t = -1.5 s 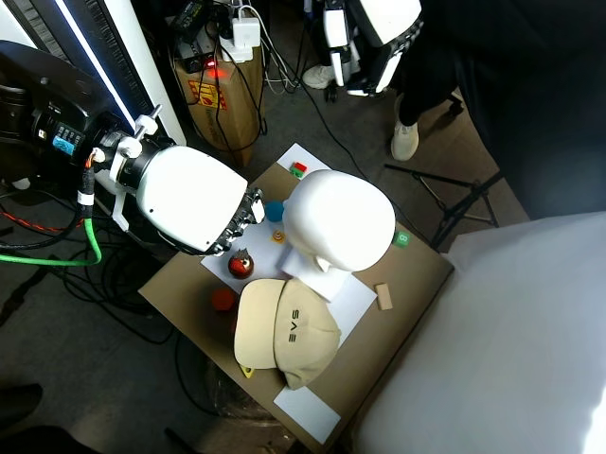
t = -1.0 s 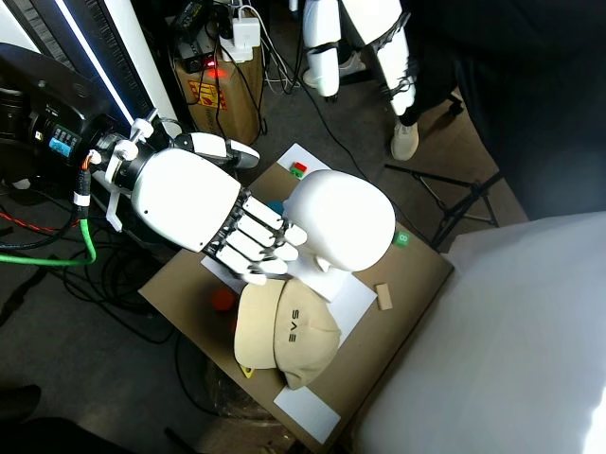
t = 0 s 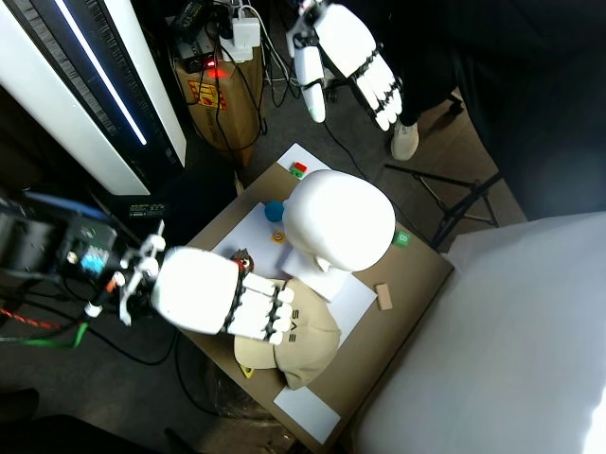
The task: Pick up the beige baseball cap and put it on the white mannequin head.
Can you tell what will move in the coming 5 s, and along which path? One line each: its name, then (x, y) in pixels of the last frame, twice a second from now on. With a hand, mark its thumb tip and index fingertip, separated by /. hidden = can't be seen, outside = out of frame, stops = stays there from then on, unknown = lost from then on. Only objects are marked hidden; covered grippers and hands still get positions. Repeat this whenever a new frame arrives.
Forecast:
beige baseball cap: (287, 330) (287, 330) (287, 330) (287, 330) (291, 332) (292, 334) (295, 338) (328, 333) (379, 319) (409, 293) (408, 248)
left robot hand: (244, 272)/(292, 295) (255, 287)/(299, 305) (266, 302)/(305, 314) (272, 302)/(308, 311) (275, 307)/(309, 318) (278, 311)/(299, 318) (289, 317)/(312, 321) (321, 305)/(351, 303) (364, 281)/(397, 266) (390, 246)/(423, 223) (389, 193)/(418, 172)
right robot hand: (319, 120)/(385, 129) (313, 133)/(375, 143) (306, 145)/(366, 158) (302, 155)/(360, 169) (301, 152)/(358, 167) (318, 148)/(376, 162) (331, 148)/(389, 160) (330, 149)/(390, 163) (326, 151)/(387, 169) stops

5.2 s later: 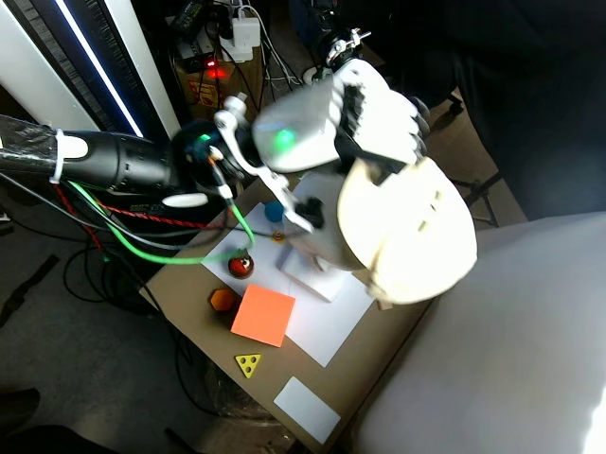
beige baseball cap: (407, 230) (372, 221) (342, 213) (333, 212) (324, 210) (320, 210) (319, 211) stops
left robot hand: (388, 172)/(417, 151) (342, 165)/(363, 150) (302, 159)/(317, 149) (287, 161)/(303, 153) (273, 162)/(289, 157) (268, 164)/(285, 160) (257, 163)/(283, 150) (233, 157)/(267, 160) (231, 167)/(262, 176) (235, 182)/(259, 191) (233, 194)/(251, 205)
right robot hand: (324, 151)/(387, 172) (325, 151)/(388, 172) (326, 150)/(390, 172) (330, 148)/(392, 169) (333, 147)/(394, 166) (333, 146)/(393, 166) (332, 146)/(393, 166) (335, 145)/(393, 162) (327, 131)/(372, 140) (317, 114)/(346, 114) (308, 110)/(330, 106)

